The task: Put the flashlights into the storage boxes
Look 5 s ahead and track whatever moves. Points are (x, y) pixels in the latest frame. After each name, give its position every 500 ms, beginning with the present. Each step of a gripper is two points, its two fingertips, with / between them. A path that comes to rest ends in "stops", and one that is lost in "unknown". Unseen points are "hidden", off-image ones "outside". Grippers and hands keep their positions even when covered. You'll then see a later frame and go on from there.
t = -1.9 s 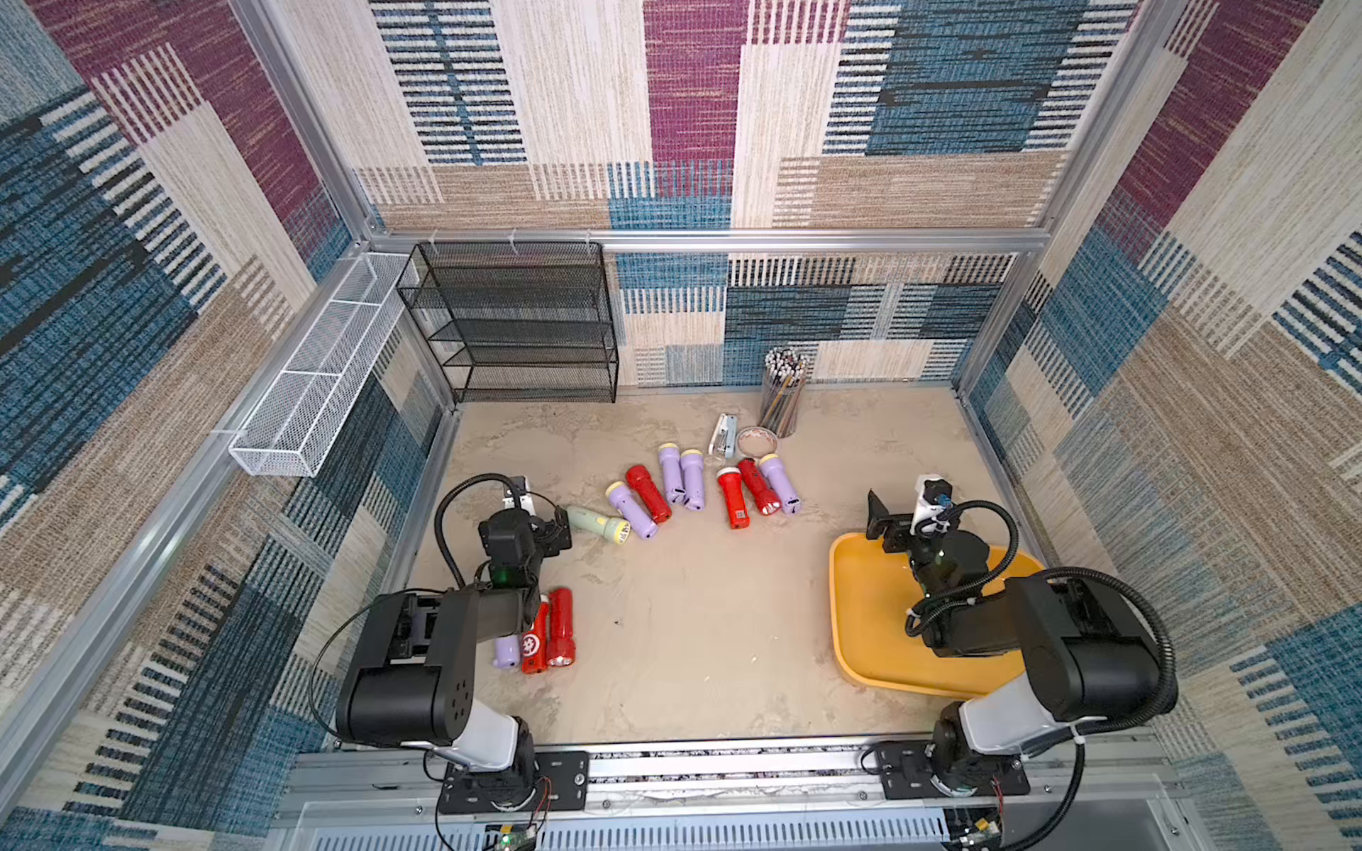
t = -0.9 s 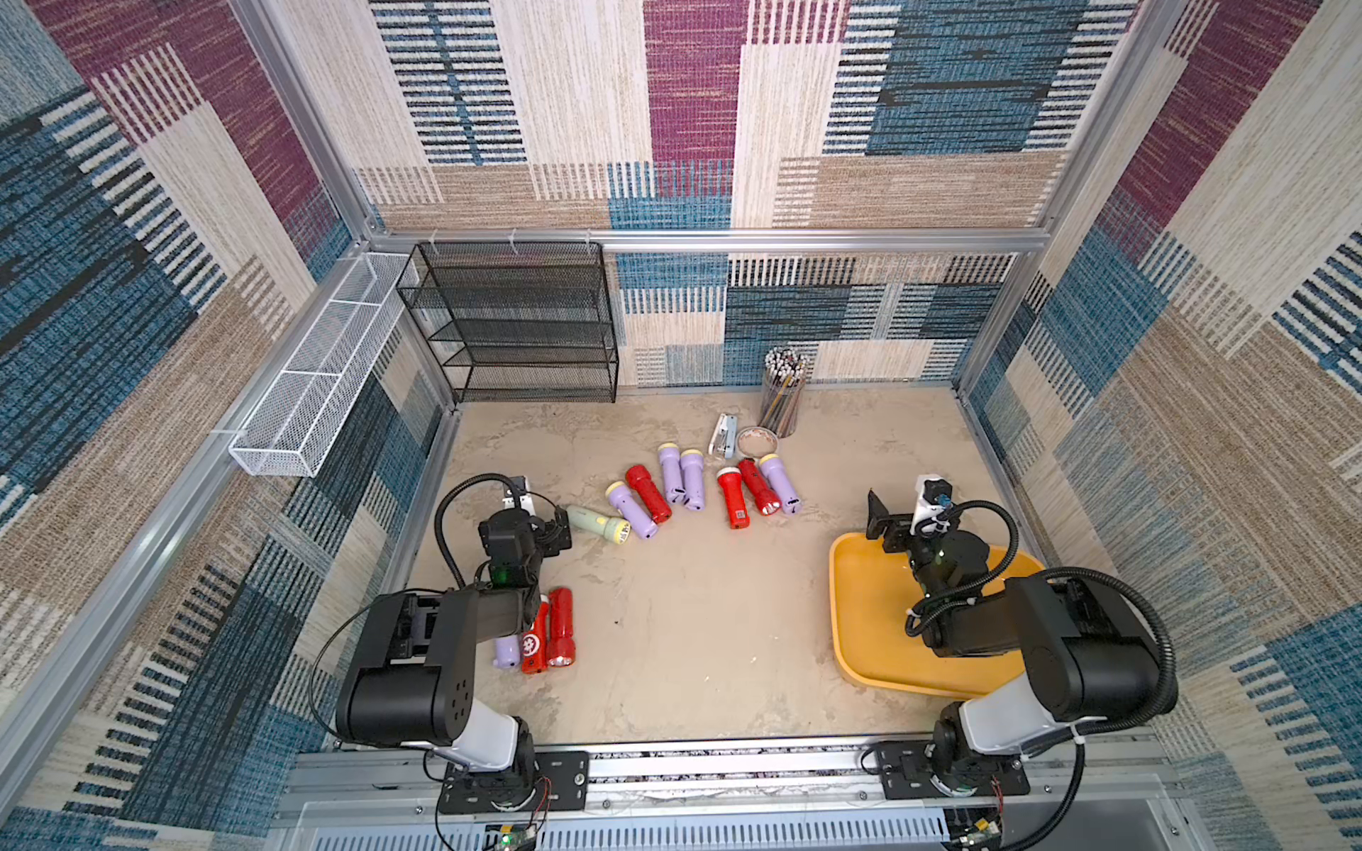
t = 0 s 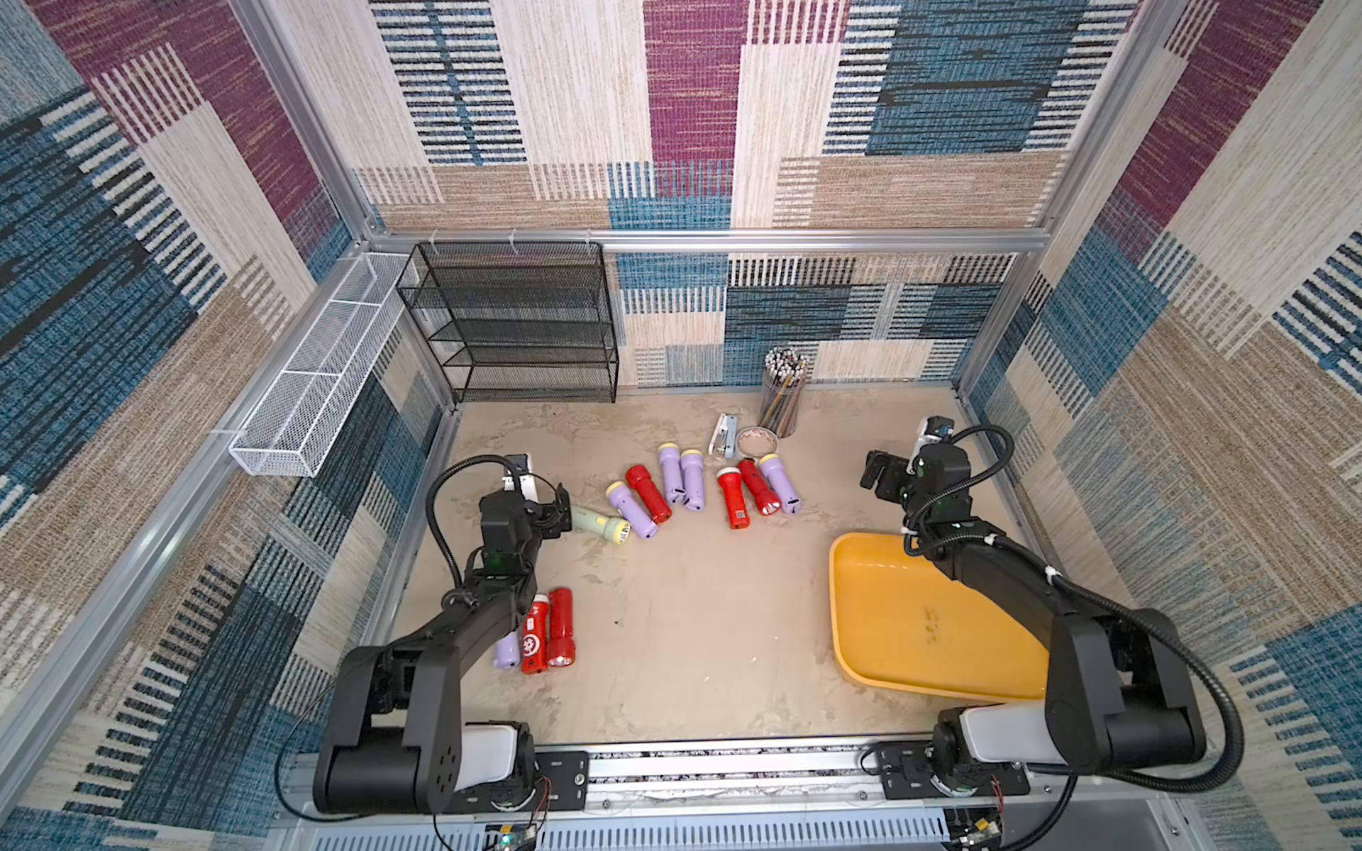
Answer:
yellow storage tray: (945, 615) (947, 619) (936, 615) (875, 600) (827, 587) stops
robot's left gripper: (509, 490)/(561, 487) (577, 464)/(630, 472) (590, 482)/(643, 485) (582, 502)/(636, 500) (568, 509)/(624, 505) (607, 532)/(659, 531) (672, 561)/(724, 575) (693, 563)/(746, 581) (691, 563)/(744, 582) (681, 559)/(735, 579) (671, 561)/(726, 581)
robot's right gripper: (869, 454)/(920, 468) (841, 507)/(877, 519) (787, 561)/(820, 569) (724, 565)/(758, 572) (677, 530)/(714, 538) (750, 451)/(791, 460) (769, 442)/(801, 446) (770, 468)/(798, 470) stops

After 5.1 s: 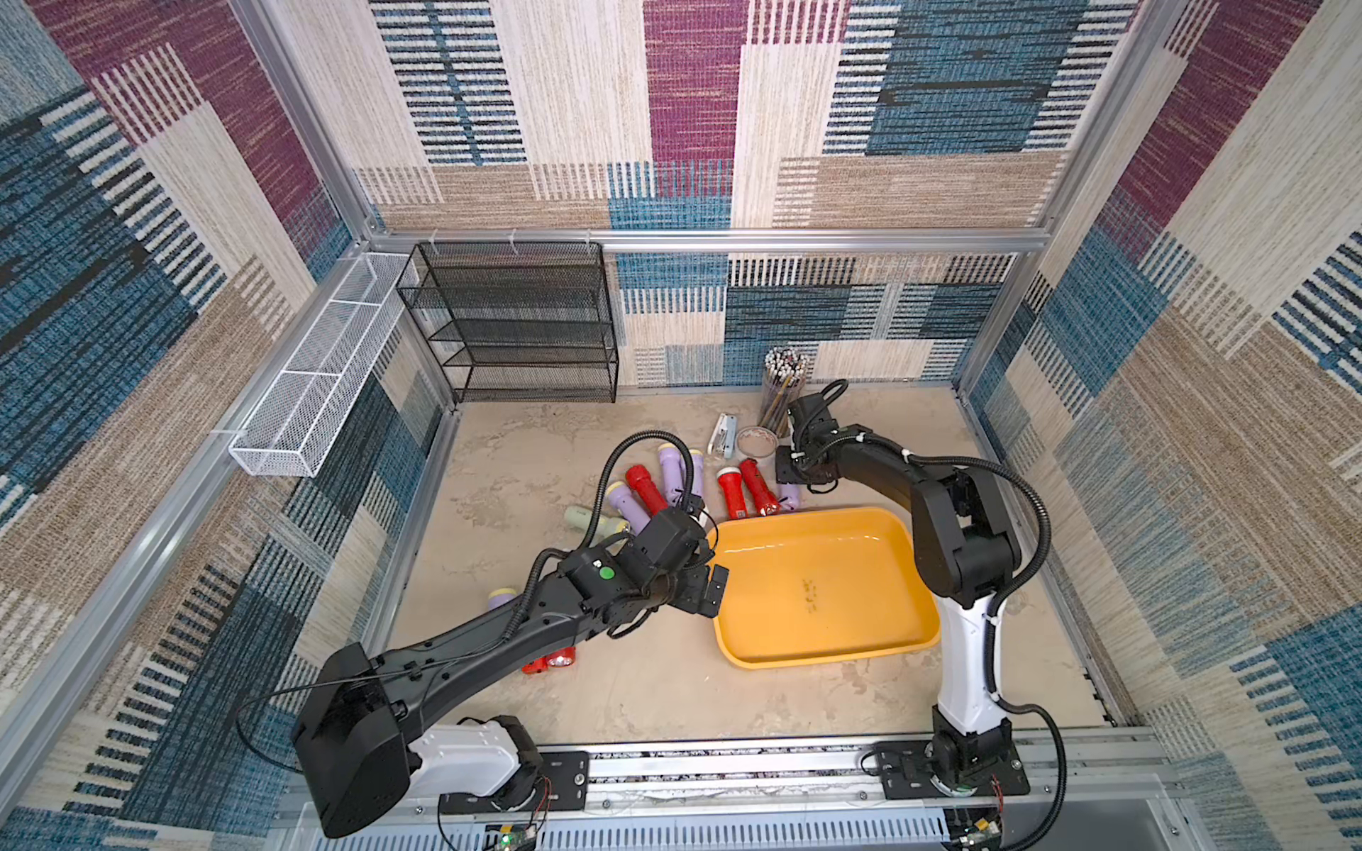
purple flashlight: (787, 481) (790, 477) (797, 469) (809, 477) (762, 549) (753, 583) (738, 587) stops
robot's left gripper: (670, 562)/(725, 583) (668, 565)/(723, 585) (666, 563)/(720, 585) (658, 557)/(713, 581) (647, 555)/(703, 580) (634, 555)/(692, 580) (615, 552)/(675, 574) (599, 553)/(657, 568) (569, 559)/(613, 552) (552, 547)/(587, 527) (561, 527)/(594, 506)
robot's right gripper: (779, 471)/(801, 471) (779, 478)/(796, 478) (787, 459)/(806, 460) (793, 470)/(812, 471) (747, 546)/(766, 544) (737, 583)/(756, 582) (718, 578)/(742, 577) (713, 560)/(748, 558) (724, 549)/(771, 543) (726, 550)/(775, 541) (741, 532)/(790, 526)

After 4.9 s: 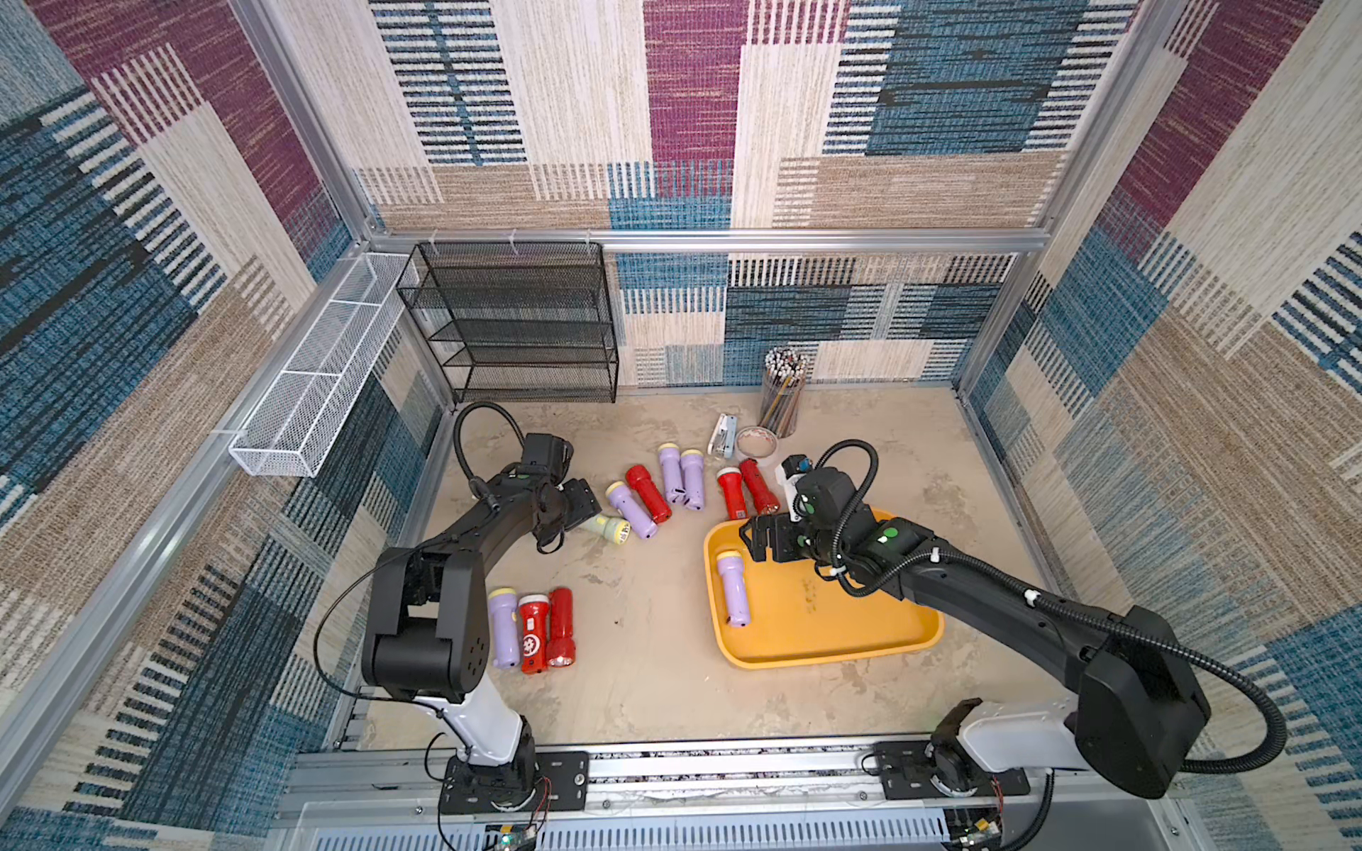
pale green flashlight: (598, 523) (598, 523) (596, 532) (593, 538) (596, 544) (660, 538) (732, 564) (758, 585) stops
robot's left gripper: (560, 527)/(594, 506) (565, 531)/(597, 510) (575, 527)/(596, 512) (584, 528)/(597, 519) (582, 533)/(598, 524) (653, 518)/(670, 512) (728, 546)/(747, 544) (751, 566)/(769, 563) (748, 567)/(766, 565) (746, 566)/(768, 563) (743, 557)/(775, 553)
robot's right gripper: (740, 533)/(789, 527) (747, 530)/(795, 525) (753, 529)/(801, 525) (754, 529)/(803, 525) (758, 528)/(806, 523) (775, 525)/(826, 521) (805, 537)/(859, 536) stops

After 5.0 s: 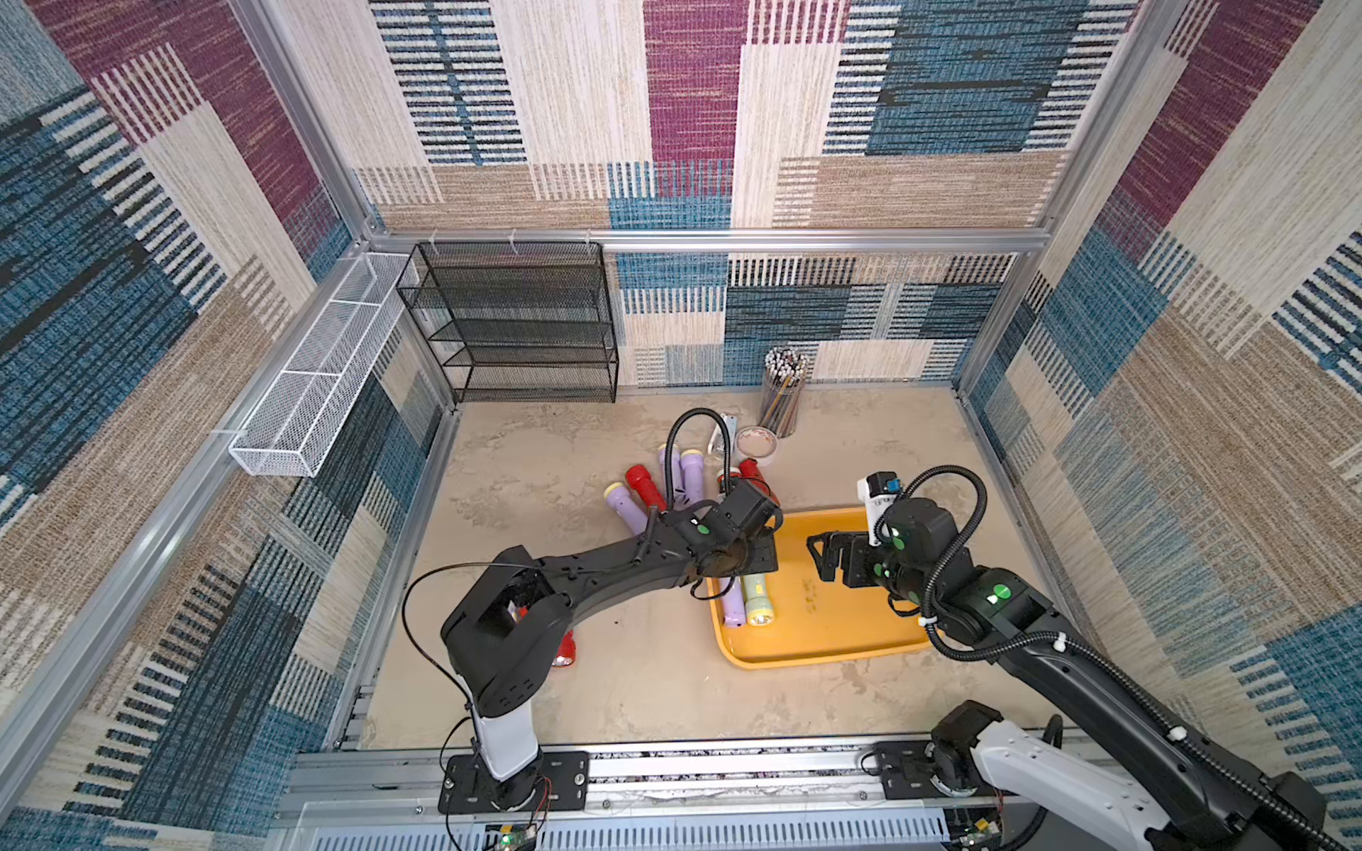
purple flashlight: (628, 511) (628, 511) (628, 511) (628, 511) (628, 511) (628, 514) (625, 519) (629, 533) (674, 552) hidden hidden
robot's left gripper: (743, 557)/(775, 553) (688, 548)/(728, 546) (587, 584)/(635, 571) (605, 559)/(647, 543) (618, 538)/(654, 518) (620, 529)/(645, 514) (621, 530)/(637, 521) (619, 547)/(636, 537) (674, 564)/(693, 556) (740, 582)/(761, 578) (774, 585)/(794, 581)
robot's right gripper: (809, 542)/(862, 540) (801, 539)/(853, 537) (781, 527)/(831, 525) (778, 523)/(829, 520) (782, 519)/(835, 514) (791, 514)/(844, 509) (791, 514)/(844, 510) (790, 514)/(843, 509) (806, 506)/(860, 502) (824, 512)/(881, 509) (835, 518)/(892, 516)

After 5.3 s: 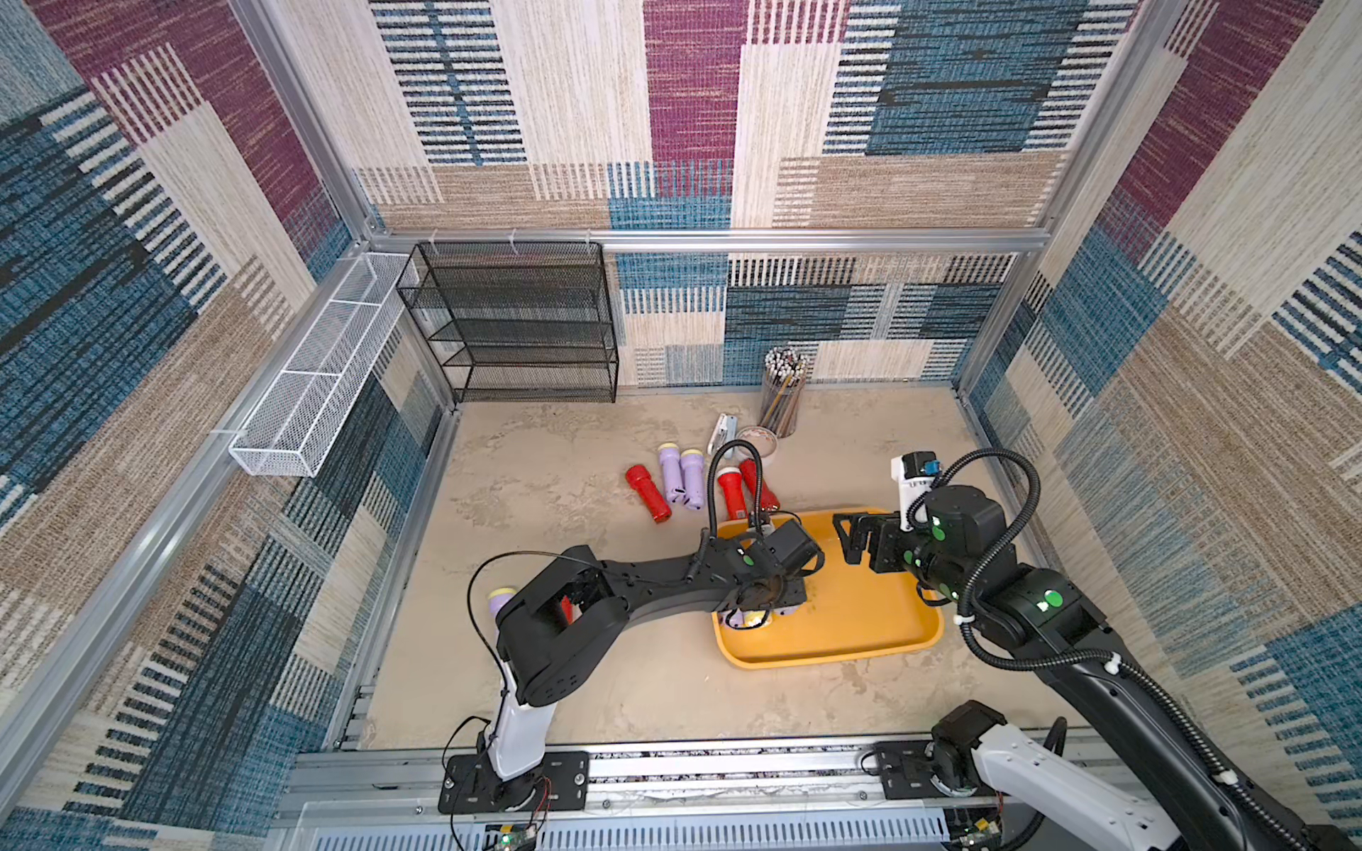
red flashlight: (760, 485) (760, 485) (760, 485) (760, 485) (760, 485) (760, 485) (760, 485) (760, 485) (764, 483) (776, 468) (803, 492)
robot's left gripper: (776, 591)/(796, 588) (774, 590)/(799, 585) (760, 569)/(791, 564) (623, 560)/(678, 543) (598, 579)/(650, 558) (608, 551)/(661, 536) (614, 552)/(667, 539) (612, 551)/(664, 538) (609, 552)/(661, 539) (606, 553)/(658, 540) (604, 565)/(655, 551)
robot's right gripper: (835, 518)/(892, 516) (836, 519)/(893, 517) (839, 517)/(897, 515) (811, 517)/(865, 514) (768, 471)/(809, 467) (751, 449)/(780, 445) (747, 474)/(775, 470) (744, 478)/(766, 475) (749, 475)/(766, 473) (756, 448)/(775, 446) (783, 474)/(803, 472)

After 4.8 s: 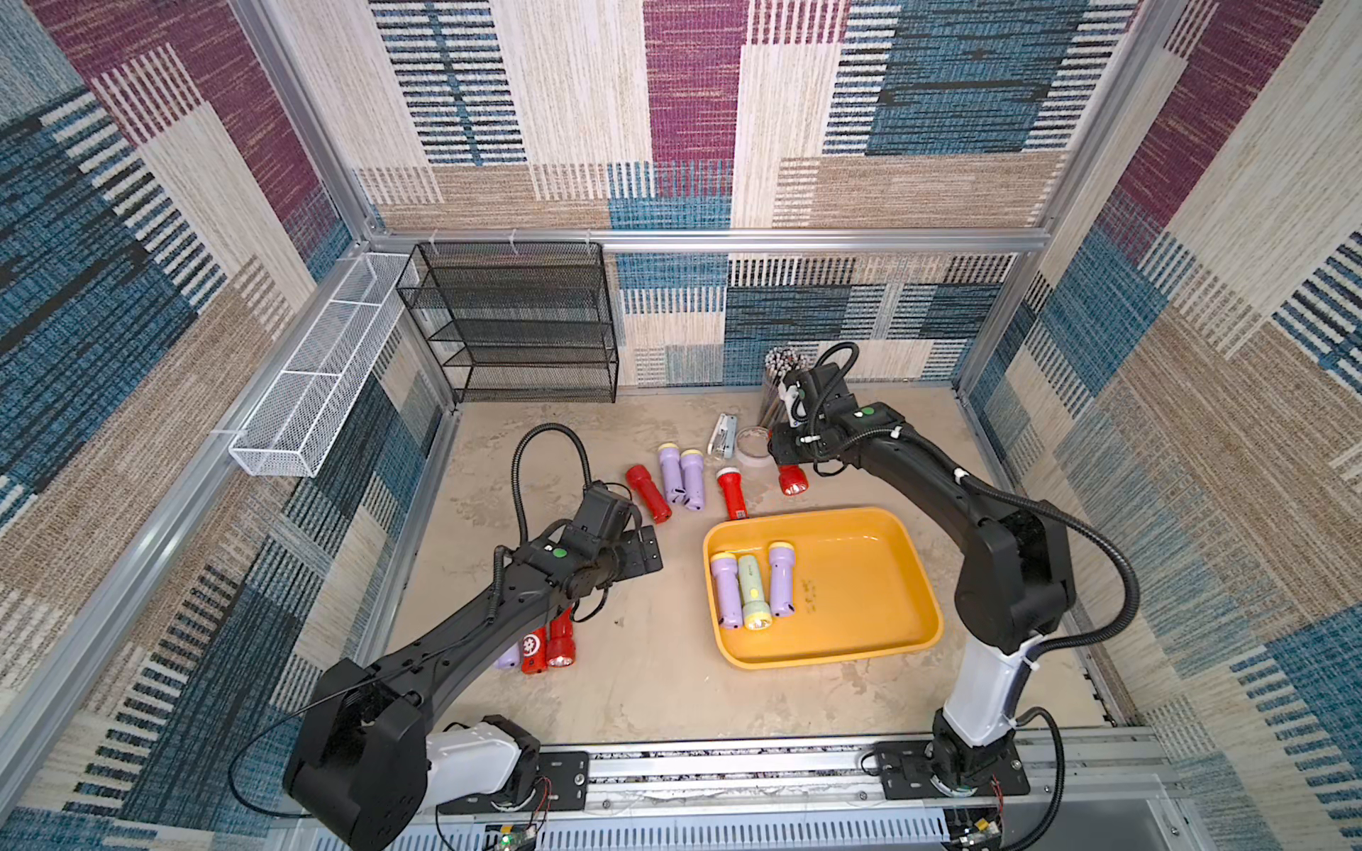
red flashlight: (787, 464) (826, 534) (818, 578) (807, 585) stops
red flashlight: (647, 491) (647, 491) (647, 491) (647, 491) (647, 491) (647, 491) (642, 494) (638, 500) (658, 514) (731, 544) (802, 574)
robot's left gripper: (605, 561)/(656, 547) (605, 571)/(655, 557) (607, 573)/(657, 558) (607, 565)/(657, 550) (608, 528)/(659, 515) (621, 509)/(662, 498) (631, 510)/(657, 503) (629, 512)/(647, 507) (653, 527)/(672, 521) (730, 555)/(750, 551) (798, 579)/(819, 576)
robot's right gripper: (769, 448)/(789, 446) (803, 517)/(824, 516) (808, 559)/(830, 559) (796, 537)/(831, 537) (788, 516)/(836, 515) (785, 503)/(833, 499) (781, 502)/(828, 497) (781, 502)/(829, 497) (788, 492)/(837, 488) (814, 479)/(869, 477) (840, 479)/(899, 481)

